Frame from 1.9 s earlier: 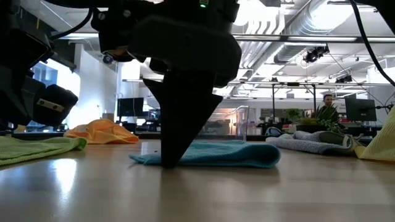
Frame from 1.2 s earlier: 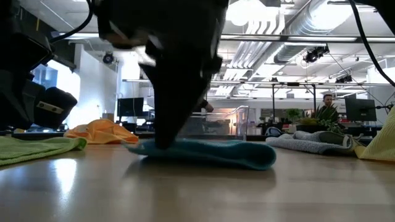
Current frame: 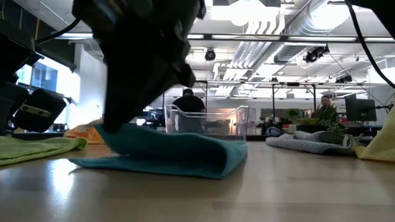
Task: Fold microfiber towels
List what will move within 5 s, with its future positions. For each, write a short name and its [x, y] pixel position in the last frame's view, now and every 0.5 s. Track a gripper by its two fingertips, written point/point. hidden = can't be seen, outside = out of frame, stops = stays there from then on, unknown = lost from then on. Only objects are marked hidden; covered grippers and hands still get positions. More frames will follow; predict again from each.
teal microfiber towel: [173, 153] [160, 156] [156, 156] [156, 157] [156, 157] [156, 157] [156, 157] [156, 157] [156, 156] [152, 154] [143, 154]
robot's left gripper: outside outside outside outside outside [12, 121]/[12, 121] [38, 106]/[7, 102] [87, 132]/[54, 139] [83, 156]/[67, 162] [80, 127]/[78, 128] [65, 129]/[55, 130]
robot's right gripper: [117, 131]/[118, 131] [91, 137]/[92, 137] [80, 144]/[95, 146] [130, 94]/[135, 95] [117, 120]/[117, 120] [146, 71]/[146, 71] [171, 87]/[171, 87] [171, 87]/[171, 87] [171, 87]/[171, 87] [183, 105]/[183, 105] [197, 120]/[197, 120]

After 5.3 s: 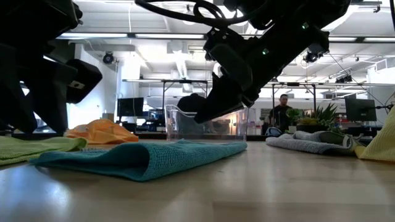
teal microfiber towel: [141, 158] [139, 156] [137, 155] [135, 153] [135, 153] [134, 154] [133, 154] [133, 155] [139, 156] [143, 157] [149, 157]
robot's left gripper: [62, 131]/[34, 132] [67, 149]/[50, 153] [71, 131]/[71, 131] [71, 137]/[71, 137] [66, 141]/[66, 141] [59, 150]/[59, 150] [60, 150]/[51, 153] [54, 149]/[29, 157] [44, 122]/[15, 123] [62, 142]/[60, 142] [59, 169]/[59, 169]
robot's right gripper: [197, 121]/[197, 121] [197, 120]/[197, 120] [197, 121]/[197, 121] [202, 126]/[202, 126] [216, 148]/[216, 148] [221, 154]/[221, 154] [223, 156]/[223, 156] [233, 156]/[233, 156] [229, 147]/[229, 147] [208, 139]/[208, 139] [212, 148]/[212, 148]

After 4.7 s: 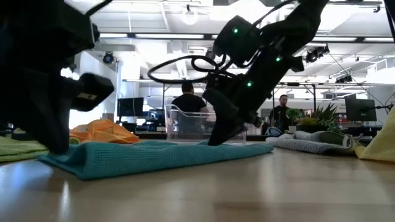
teal microfiber towel: [144, 157] [152, 157] [153, 157] [156, 158] [160, 160] [173, 162] [218, 165] [227, 165] stops
robot's left gripper: [59, 155]/[58, 155] [58, 164]/[58, 164] [37, 132]/[36, 132] [28, 105]/[28, 105] [31, 108]/[31, 108] [32, 102]/[32, 102] [51, 80]/[48, 79] [50, 85]/[25, 79] [55, 87]/[26, 80] [59, 88]/[33, 81] [59, 88]/[33, 81]
robot's right gripper: [211, 147]/[211, 147] [213, 148]/[213, 148] [211, 138]/[211, 138] [185, 91]/[186, 93] [109, 133]/[110, 134] [211, 172]/[211, 172] [291, 104]/[291, 104] [337, 125]/[330, 124] [380, 175]/[319, 146] [339, 172]/[308, 153] [338, 184]/[294, 157]

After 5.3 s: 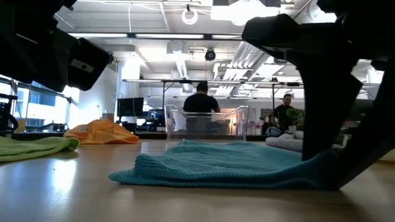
teal microfiber towel: [227, 166] [215, 161] [209, 153] [206, 149] [191, 133] [175, 115] [158, 96] [159, 115] [162, 133] [162, 141] [161, 146]
robot's left gripper: [59, 88]/[33, 81] [85, 62]/[45, 50] [120, 101]/[58, 110] [146, 149]/[104, 180] [144, 180]/[128, 194] [107, 111]/[106, 111] [103, 17]/[103, 17] [151, 77]/[151, 77] [150, 113]/[150, 113] [157, 115]/[157, 115] [157, 124]/[157, 124]
robot's right gripper: [328, 188]/[312, 178] [292, 159]/[292, 158] [254, 128]/[254, 128] [247, 123]/[247, 123] [249, 121]/[249, 121] [254, 81]/[254, 81] [238, 21]/[238, 21] [219, 75]/[219, 75] [226, 90]/[226, 90] [224, 109]/[228, 107] [240, 91]/[245, 89]

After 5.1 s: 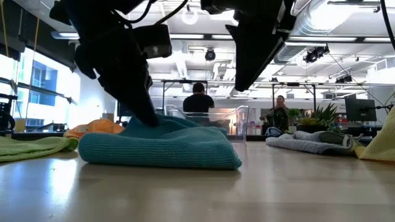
robot's left gripper: [156, 125]/[155, 125] [151, 96]/[148, 94] [121, 85]/[120, 83] [136, 121]/[128, 118] [148, 138]/[144, 138] [152, 131]/[152, 131] [154, 130]/[154, 130] stops
robot's right gripper: [242, 90]/[245, 89] [244, 87]/[244, 87] [227, 101]/[228, 103] [215, 104]/[222, 113] [221, 112]/[225, 118] [216, 125]/[220, 130] [217, 145]/[217, 145] [219, 145]/[219, 145] [223, 132]/[227, 137] [221, 141]/[223, 143] [225, 146]/[225, 146]

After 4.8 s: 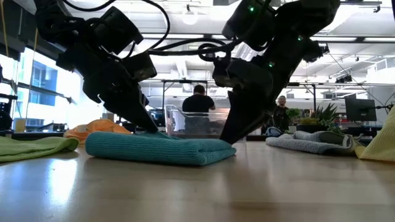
teal microfiber towel: [159, 149] [160, 149] [165, 149] [167, 149] [176, 147] [197, 144] [214, 142] stops
robot's left gripper: [156, 132]/[156, 132] [152, 135]/[152, 135] [152, 136]/[151, 136] [147, 114]/[144, 112] [133, 98]/[133, 97] [138, 101]/[138, 101] [143, 99]/[143, 99] [145, 100]/[145, 100] [145, 101]/[145, 101] stops
robot's right gripper: [223, 145]/[224, 146] [227, 147]/[227, 147] [230, 149]/[231, 150] [225, 119]/[230, 124] [222, 152]/[222, 152] [230, 145]/[230, 145] [231, 121]/[231, 121] [224, 139]/[224, 139] [218, 131]/[218, 131] [214, 144]/[214, 144] [210, 129]/[210, 129]

